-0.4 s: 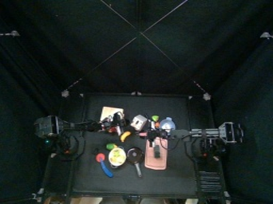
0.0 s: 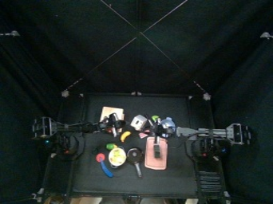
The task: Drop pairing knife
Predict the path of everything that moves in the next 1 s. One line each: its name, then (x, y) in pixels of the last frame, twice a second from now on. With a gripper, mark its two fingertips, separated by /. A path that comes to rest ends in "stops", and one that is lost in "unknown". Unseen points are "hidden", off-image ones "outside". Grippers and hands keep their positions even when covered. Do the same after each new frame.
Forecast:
robot's right gripper: (143, 131)/(143, 128) (147, 121)/(148, 118) (147, 124)/(149, 122)

